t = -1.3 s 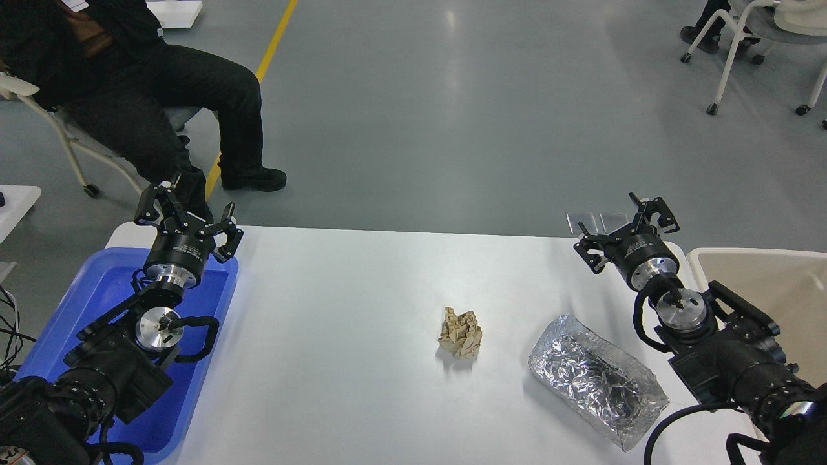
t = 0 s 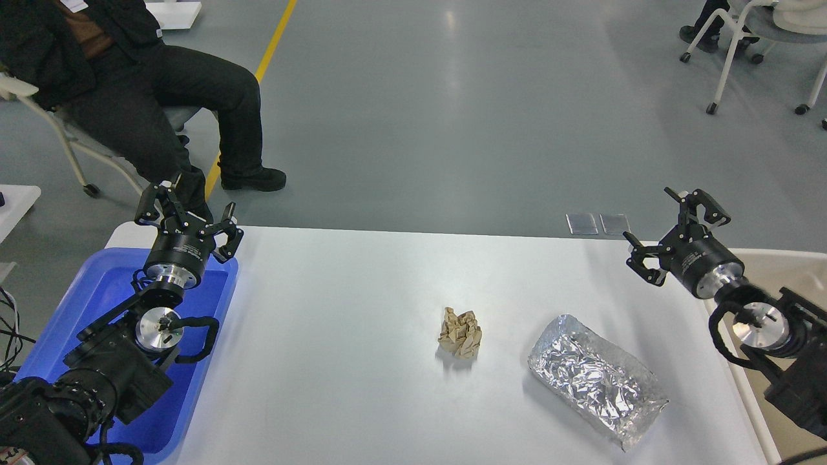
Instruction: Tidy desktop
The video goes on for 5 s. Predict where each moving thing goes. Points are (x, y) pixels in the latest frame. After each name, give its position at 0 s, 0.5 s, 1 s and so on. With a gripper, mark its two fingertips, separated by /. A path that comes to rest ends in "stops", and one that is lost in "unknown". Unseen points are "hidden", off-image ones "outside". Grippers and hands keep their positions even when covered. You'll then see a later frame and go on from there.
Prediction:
crumpled silver foil bag: (597, 380) (597, 380) (597, 380) (597, 380) (597, 380) (597, 380) (597, 380) (590, 380) (583, 380) (617, 350) (681, 298)
robot's right gripper: (674, 189)/(635, 228) (656, 206)/(650, 254) (683, 311)/(712, 345) (660, 365)/(695, 395) (637, 383)/(672, 412) (618, 388)/(652, 415) (616, 383)/(648, 406) (623, 390)/(630, 394) (622, 396)/(622, 396) (641, 369)/(641, 369) (724, 312)/(724, 312)

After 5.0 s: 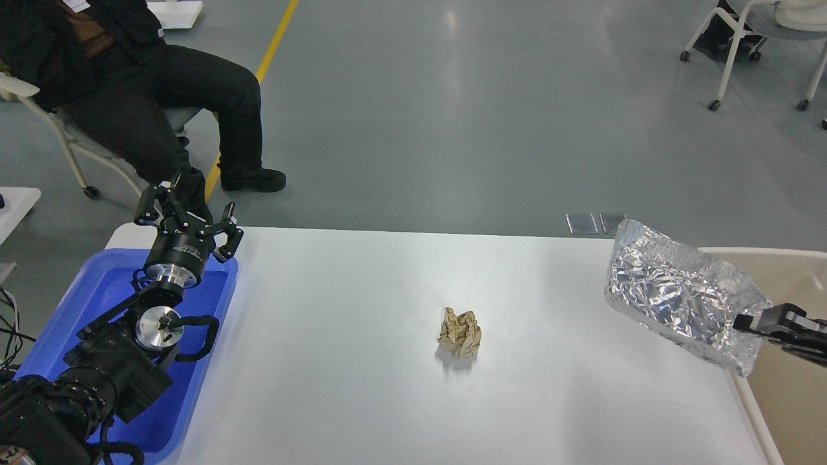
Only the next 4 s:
crumpled silver foil bag: (684, 296) (750, 260) (795, 259) (821, 298) hidden hidden hidden hidden hidden
robot's right gripper: (727, 310)/(727, 310) (801, 272)/(801, 272) outside outside outside outside outside outside/(777, 226) (699, 162)/(649, 194)

